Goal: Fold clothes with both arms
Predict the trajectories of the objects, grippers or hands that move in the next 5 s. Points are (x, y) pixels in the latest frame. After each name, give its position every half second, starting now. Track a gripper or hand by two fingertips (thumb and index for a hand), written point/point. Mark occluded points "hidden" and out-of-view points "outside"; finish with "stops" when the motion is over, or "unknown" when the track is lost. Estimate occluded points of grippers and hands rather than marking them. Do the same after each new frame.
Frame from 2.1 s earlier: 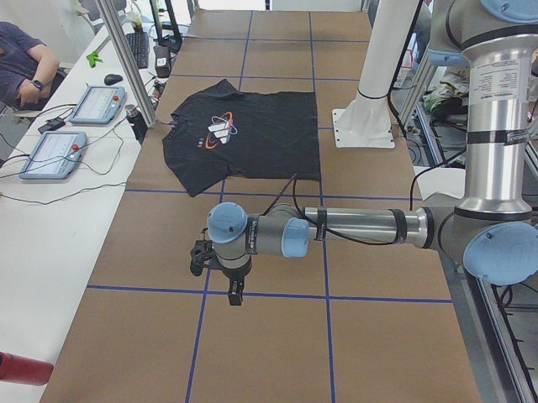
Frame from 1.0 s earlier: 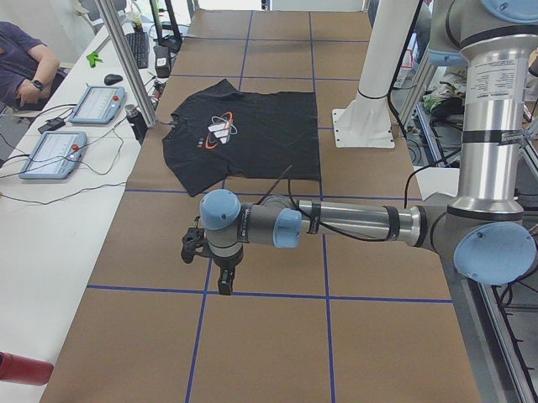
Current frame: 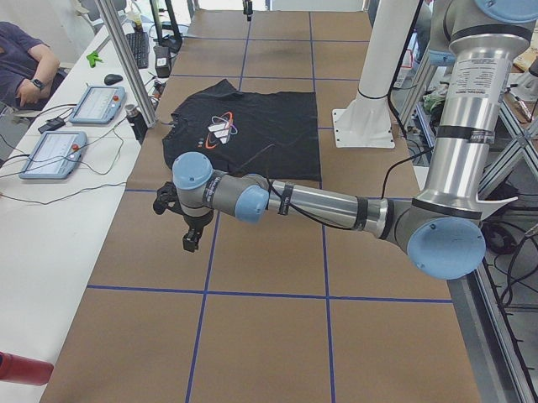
robot's left gripper: (195, 246)/(207, 221) (172, 230)/(188, 208) (163, 235)/(178, 213) (162, 238)/(176, 215) (162, 236)/(175, 212) (161, 234)/(174, 211) (160, 232)/(173, 209) stops
robot's right gripper: (250, 20)/(247, 13) (239, 34)/(235, 28) (230, 49)/(225, 42) (225, 67)/(222, 60) (224, 78)/(221, 70) (226, 81)/(224, 74) (227, 82)/(225, 76) (228, 83)/(226, 78) (227, 83)/(226, 80) (225, 82)/(225, 81) (221, 81)/(221, 81)

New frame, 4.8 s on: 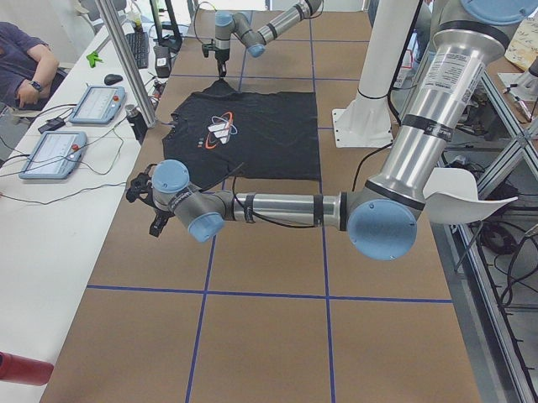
robot's left gripper: (159, 230)/(173, 207) (158, 228)/(172, 205) (158, 227)/(172, 204) (158, 227)/(171, 204) (157, 227)/(171, 204) (157, 226)/(171, 203) (156, 225)/(170, 202) (162, 208)/(174, 186) (175, 185)/(183, 164) (188, 190)/(194, 171) (194, 197)/(199, 179)
robot's right gripper: (223, 81)/(223, 81) (219, 80)/(219, 79) (217, 78)/(217, 78) (214, 87)/(214, 87) (207, 96)/(206, 96) (206, 99)/(206, 99) (205, 100)/(204, 93) (202, 91)/(203, 84) (208, 80)/(209, 75) stops

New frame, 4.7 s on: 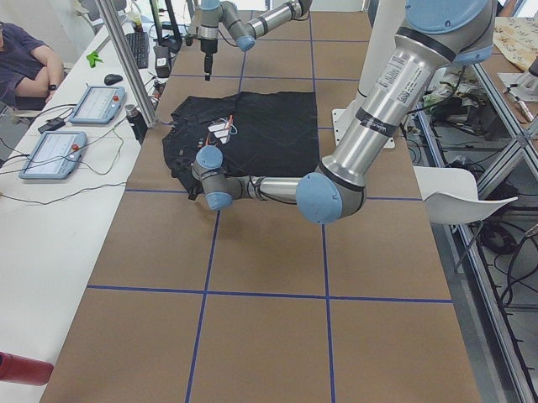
robot's left gripper: (192, 194)/(197, 175) (194, 197)/(199, 180) (191, 198)/(196, 183) (190, 199)/(194, 185) (189, 198)/(192, 186) (189, 197)/(192, 185) (190, 196)/(193, 185) (190, 196)/(193, 186) (191, 196)/(193, 187) (193, 191)/(193, 190) (193, 184)/(193, 184)

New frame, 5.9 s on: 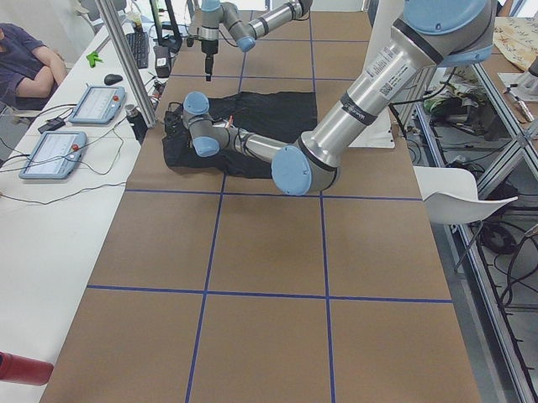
robot's left gripper: (191, 142)/(191, 142) (192, 131)/(192, 130) (195, 130)/(195, 130) (195, 128)/(196, 122) (203, 131)/(204, 112) (226, 148)/(227, 127) (251, 152)/(251, 130) (257, 149)/(257, 127) (256, 144)/(257, 122) stops
robot's right gripper: (210, 80)/(211, 75) (209, 80)/(211, 74) (210, 80)/(211, 74) (211, 81)/(213, 75) (220, 78)/(222, 73) (242, 72)/(245, 67) (272, 77)/(273, 72) (293, 88)/(293, 81) (306, 94)/(306, 86) (312, 96)/(311, 88) (312, 96)/(312, 89)

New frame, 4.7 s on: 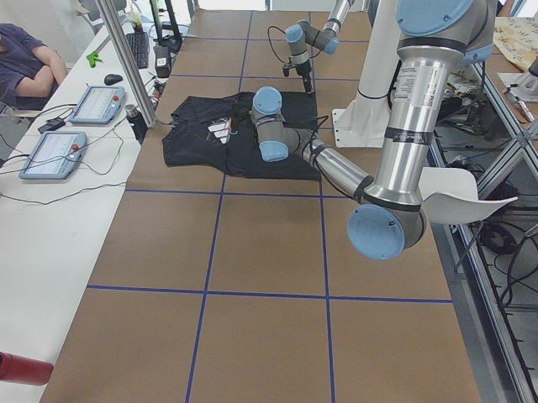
robot's left gripper: (256, 143)/(257, 121) (256, 143)/(257, 120) (256, 142)/(257, 120) (256, 142)/(257, 120) (256, 142)/(257, 120) (256, 143)/(257, 120) (268, 149)/(268, 127) (295, 167)/(295, 147) (312, 174)/(310, 155) (314, 178)/(312, 159) (316, 179)/(314, 161)
robot's right gripper: (312, 96)/(312, 88) (313, 96)/(312, 89) (313, 96)/(313, 90) (314, 96)/(314, 90) (315, 94)/(315, 93) (314, 92)/(314, 92) (313, 89)/(313, 89) (314, 84)/(314, 84) (313, 80)/(313, 79) stops

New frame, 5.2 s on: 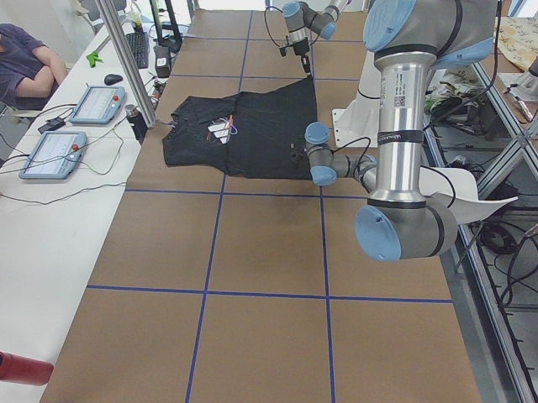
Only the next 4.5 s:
black printed T-shirt: (245, 132) (245, 132) (245, 132) (245, 131) (245, 131) (253, 129) (264, 127) (270, 126) (262, 127) (256, 128)
hand (with wristwatch) on the right: outside outside outside outside outside outside (12, 102)/(13, 111) (8, 108)/(12, 117) (13, 111)/(16, 120) (17, 113)/(19, 121)
hand on the left: outside outside outside outside outside outside (38, 89)/(36, 98) (32, 96)/(29, 106) (35, 103)/(30, 113) (38, 107)/(32, 118)
robot's left gripper: (318, 179)/(315, 162) (320, 180)/(318, 164) (320, 180)/(318, 166) (320, 175)/(319, 169) (319, 168)/(319, 168) (325, 157)/(325, 156) (340, 145)/(340, 145) (350, 135)/(350, 135) (326, 130)/(326, 130) (288, 119)/(288, 119)
robot's right gripper: (312, 78)/(312, 78) (311, 77)/(311, 77) (311, 77)/(311, 76) (311, 77)/(311, 76) (310, 76)/(310, 76) (317, 70)/(317, 70) (328, 63)/(328, 63) (334, 62)/(334, 62) (319, 58)/(319, 58) (294, 53)/(294, 53)

